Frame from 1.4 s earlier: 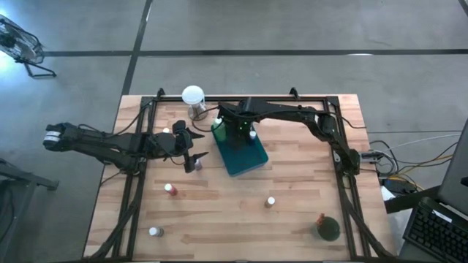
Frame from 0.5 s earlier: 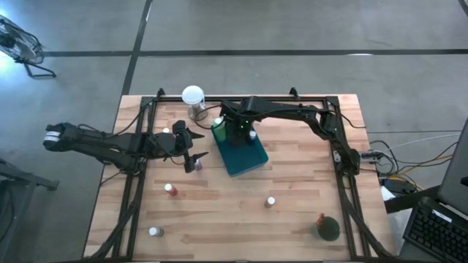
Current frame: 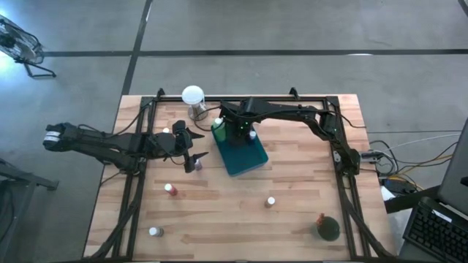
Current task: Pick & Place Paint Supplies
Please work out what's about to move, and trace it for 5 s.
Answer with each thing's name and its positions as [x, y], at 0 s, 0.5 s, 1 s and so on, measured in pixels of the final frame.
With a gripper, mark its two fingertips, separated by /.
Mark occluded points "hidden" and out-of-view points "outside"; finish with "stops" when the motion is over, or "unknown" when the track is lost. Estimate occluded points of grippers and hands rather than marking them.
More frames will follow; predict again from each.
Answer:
robot's right gripper: [238, 137]/[240, 133] [238, 139]/[240, 135] [238, 140]/[241, 135] [236, 141]/[240, 134] [237, 140]/[241, 133] [238, 139]/[243, 131] [238, 138]/[242, 130] [241, 137]/[245, 130] [251, 151]/[253, 144] [267, 198]/[267, 191] [271, 205]/[271, 193]

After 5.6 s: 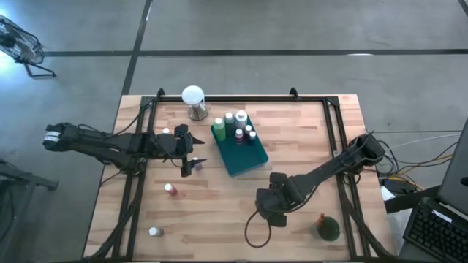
robot's right gripper: [271, 207]/[271, 197] [270, 207]/[270, 199] [269, 208]/[270, 198] [269, 206]/[270, 200] [270, 206]/[270, 200] [262, 205]/[262, 199] [251, 157]/[251, 151] [249, 146]/[250, 141] [243, 147]/[243, 142] stops

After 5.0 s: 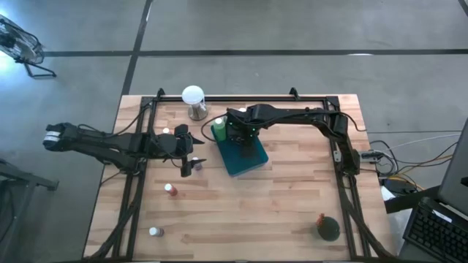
robot's left gripper: [204, 143]/[206, 159] [204, 143]/[206, 159] [204, 143]/[206, 159] [204, 143]/[206, 159] [205, 141]/[207, 157] [207, 137]/[210, 153] [205, 134]/[209, 150] [185, 128]/[192, 143] [158, 125]/[170, 135] stops
robot's right gripper: [244, 144]/[244, 139] [244, 147]/[244, 137] [243, 144]/[243, 135] [255, 146]/[256, 137] [272, 148]/[272, 146] [289, 152]/[289, 152] [308, 152]/[308, 152] [321, 148]/[321, 148] stops

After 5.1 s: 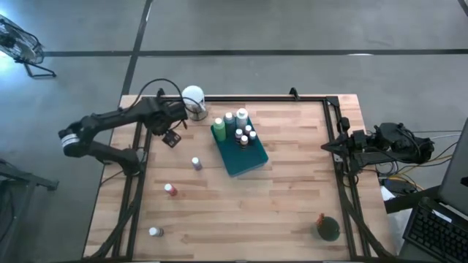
small red paint bottle: hidden [168, 134] [168, 134] [168, 134] [168, 134] [168, 134] [166, 128] [170, 127] [186, 131] [206, 135] [217, 137]
robot's left gripper: [157, 128]/[166, 136] [160, 126]/[169, 134] [162, 130]/[171, 137] [163, 127]/[172, 134] [163, 129]/[169, 134] [164, 130]/[169, 133] [165, 124]/[169, 128] [172, 122]/[176, 126] [186, 126]/[190, 130] [206, 128]/[208, 134] [213, 129]/[214, 135]

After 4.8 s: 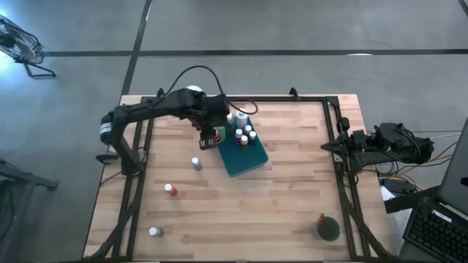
small red paint bottle: [216, 137] [220, 137] [224, 138] [227, 139] hidden hidden hidden hidden hidden hidden hidden
robot's left gripper: [212, 128]/[213, 134] [218, 129]/[216, 135] [225, 133]/[221, 138] [229, 134]/[225, 139] [231, 133]/[226, 137] [232, 136]/[228, 140] [232, 137]/[228, 141] [231, 139]/[226, 142] [233, 137]/[228, 142] stops

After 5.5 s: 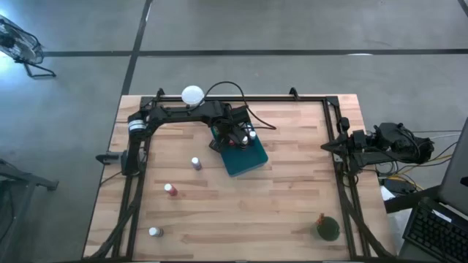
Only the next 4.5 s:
robot's left gripper: [232, 135]/[228, 140] [232, 135]/[229, 141] [232, 136]/[228, 142] [231, 137]/[227, 143] [232, 135]/[229, 141] [233, 134]/[228, 142] [234, 132]/[229, 140] [232, 128]/[228, 137] [217, 129]/[218, 140] [205, 133]/[208, 144]

